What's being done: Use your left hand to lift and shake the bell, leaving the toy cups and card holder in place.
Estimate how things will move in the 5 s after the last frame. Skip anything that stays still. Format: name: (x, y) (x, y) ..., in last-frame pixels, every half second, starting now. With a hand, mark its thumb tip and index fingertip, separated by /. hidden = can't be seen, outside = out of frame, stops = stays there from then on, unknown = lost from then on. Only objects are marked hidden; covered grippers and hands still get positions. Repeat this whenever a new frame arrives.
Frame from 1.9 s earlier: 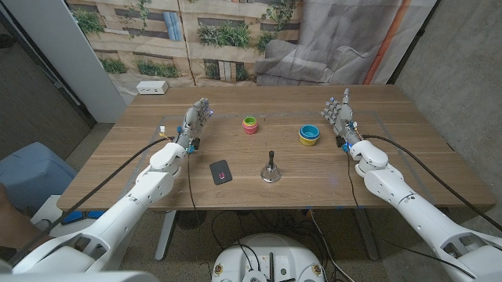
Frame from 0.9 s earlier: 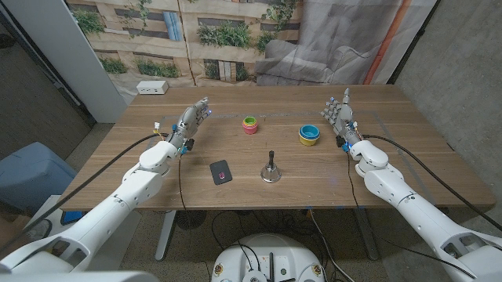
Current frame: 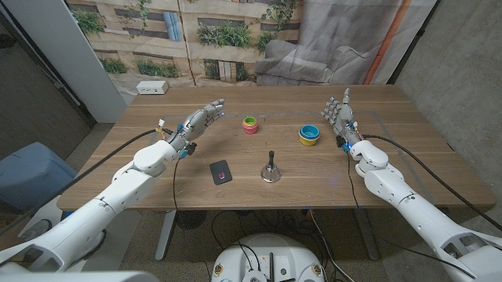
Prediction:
left hand: (224, 114)/(224, 100) (231, 118)/(232, 103) (240, 125)/(242, 110) (248, 140)/(255, 122) (258, 152)/(266, 132) (267, 161)/(275, 139) (269, 168)/(275, 146) (271, 169)/(278, 149) (272, 169)/(278, 151) (272, 167)/(275, 151) (271, 164)/(272, 150)

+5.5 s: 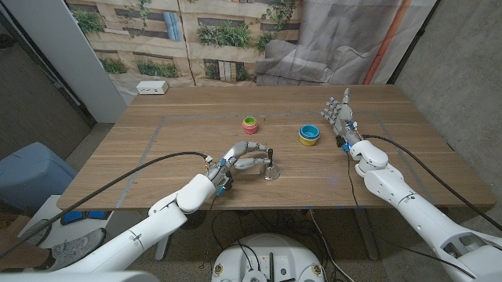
silver hand bell with black handle: (270, 167) (270, 166) (270, 165) (269, 164) (270, 161) (267, 152) (259, 145) (252, 140) (248, 141) stops
left hand: (269, 161)/(268, 150) (272, 160)/(270, 151) (272, 159)/(269, 151) (271, 157)/(268, 150) (271, 153)/(268, 146) (269, 145)/(265, 138) (261, 139)/(257, 131) (254, 135)/(251, 127) (250, 135)/(248, 128) stops

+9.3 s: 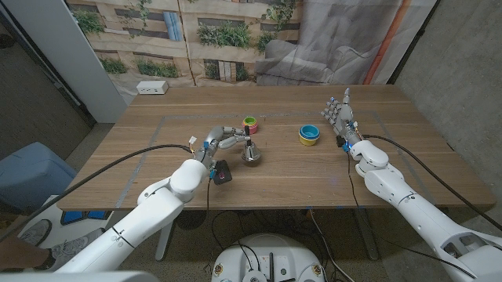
silver hand bell with black handle: (250, 148) (252, 147) (254, 145) (256, 144) (256, 141) (256, 139) (256, 140) (255, 142) (254, 147) (252, 153) (252, 158)
left hand: (249, 138)/(245, 132) (251, 137)/(247, 131) (253, 135)/(249, 130) (255, 134)/(251, 129) (256, 134)/(252, 127) (258, 135)/(254, 126) (259, 137)/(255, 128) (258, 138)/(254, 130) (255, 141)/(251, 134) (253, 146)/(249, 140) (254, 151)/(250, 145)

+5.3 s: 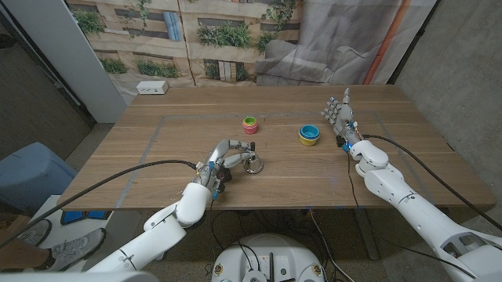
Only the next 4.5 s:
left hand: (254, 154)/(250, 147) (253, 155)/(250, 149) (254, 156)/(249, 147) (254, 156)/(249, 144) (254, 157)/(249, 142) (252, 152)/(247, 137) (247, 145)/(244, 132) (237, 133)/(235, 123) (223, 121)/(222, 114) (212, 115)/(210, 110)

